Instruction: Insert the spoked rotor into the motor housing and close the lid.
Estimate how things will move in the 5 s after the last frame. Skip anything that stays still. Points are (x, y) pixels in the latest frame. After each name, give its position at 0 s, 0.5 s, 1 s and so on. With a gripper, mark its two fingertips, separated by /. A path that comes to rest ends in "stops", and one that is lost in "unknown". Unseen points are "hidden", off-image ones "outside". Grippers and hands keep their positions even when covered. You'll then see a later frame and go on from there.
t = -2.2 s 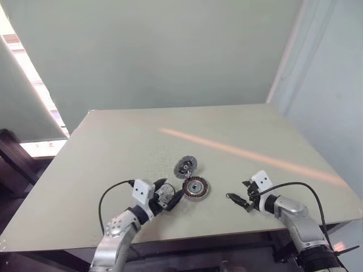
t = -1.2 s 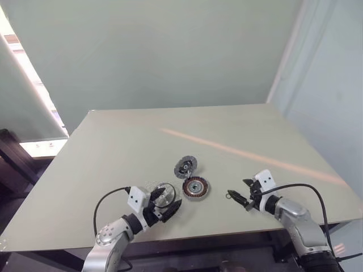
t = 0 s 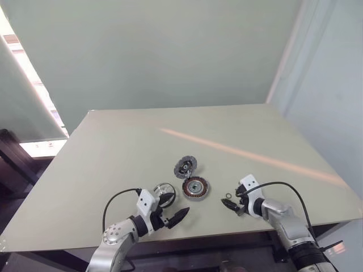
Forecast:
small metal ring: (229, 196) (229, 196) (222, 191) (211, 182) (202, 182) (198, 185) (195, 187) stops
left gripper: (174, 194)/(189, 207) (175, 195)/(190, 208) (174, 194)/(189, 207) (171, 192)/(187, 206) (169, 193)/(185, 205) (168, 194)/(184, 206) (167, 196)/(183, 207) (166, 195)/(183, 207) (166, 194)/(183, 206) (167, 193)/(183, 204) (167, 191)/(184, 203)
right gripper: (221, 199)/(235, 190) (224, 198)/(231, 192) (219, 191)/(223, 188) (209, 182)/(212, 179) (200, 181)/(203, 178) (196, 184)/(199, 181) (192, 186)/(196, 184) (192, 187)/(195, 184) (188, 190)/(193, 183) (185, 186)/(192, 180) (190, 186)/(195, 181)

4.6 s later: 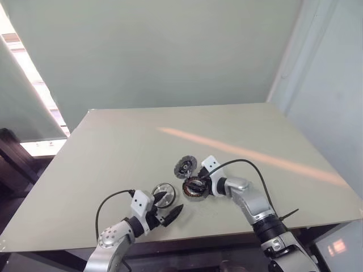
round grey motor lid: (185, 167) (185, 167) (185, 167) (185, 167) (185, 167) (200, 167) (208, 171) (207, 175) stops
right gripper: (185, 184)/(192, 179) (192, 186)/(195, 182) (191, 186)/(198, 177) (198, 205)/(203, 181) (202, 205)/(205, 182) (206, 201)/(208, 179) (206, 205)/(206, 180) (199, 207)/(202, 182) (194, 206)/(201, 181) (192, 205)/(201, 181) (184, 209)/(196, 182)

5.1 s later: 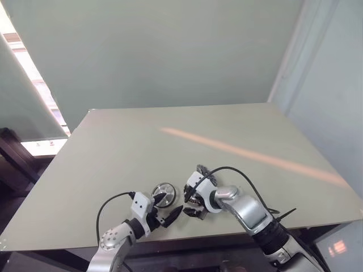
silver spoked rotor: (164, 195) (164, 195) (165, 195) (169, 194) (173, 189) (178, 185) (183, 180) (192, 185) (196, 189) (198, 189) (199, 189)
left gripper: (166, 193)/(183, 205) (150, 201)/(167, 204) (156, 198)/(165, 197) (167, 189)/(170, 189) (167, 186)/(170, 187) (170, 182)/(173, 182) (174, 177)/(176, 178) (184, 181)/(187, 183) (188, 184)/(191, 185) (191, 183)/(193, 185) (191, 181)/(194, 182)
right gripper: (183, 210)/(195, 182) (180, 206)/(193, 183) (179, 204)/(192, 184) (178, 204)/(192, 184) (181, 204)/(195, 185) (190, 208)/(205, 189) (200, 212)/(215, 194) stops

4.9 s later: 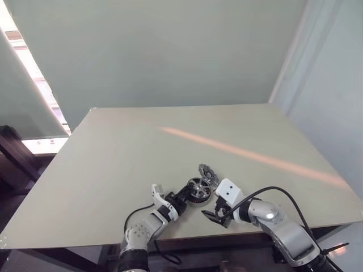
round grey motor lid: (209, 175) (206, 176) (208, 179) stops
left gripper: (191, 182)/(193, 184) (192, 175)/(197, 174) (191, 163)/(195, 163) (179, 159)/(183, 159) (155, 169)/(164, 167) (143, 178)/(159, 174) (144, 178)/(160, 175) (145, 180)/(161, 177) stops
right gripper: (201, 211)/(216, 194) (200, 211)/(214, 194) (199, 212)/(214, 195) (197, 214)/(210, 197) (193, 206)/(203, 192) (189, 196)/(195, 185) (189, 200)/(195, 187) (194, 161)/(200, 154) (195, 171)/(202, 156) (196, 196)/(203, 170) (192, 216)/(201, 190)

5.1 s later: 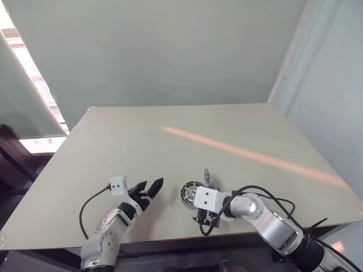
round grey motor lid: (208, 182) (208, 182) (208, 182) (197, 185) (194, 188) (194, 187) (195, 187) (194, 189) (194, 191) stops
left gripper: (147, 181)/(163, 178) (147, 184)/(164, 180) (149, 184)/(165, 182) (150, 185)/(167, 184) (156, 188)/(166, 188) (165, 191)/(171, 192) (168, 193)/(173, 193) stops
right gripper: (192, 218)/(201, 193) (184, 218)/(197, 193) (215, 170)/(225, 165) (199, 184)/(209, 176) (188, 194)/(200, 182) (189, 196)/(199, 179) (190, 195)/(198, 178) (189, 195)/(198, 180) (189, 198)/(198, 182) stops

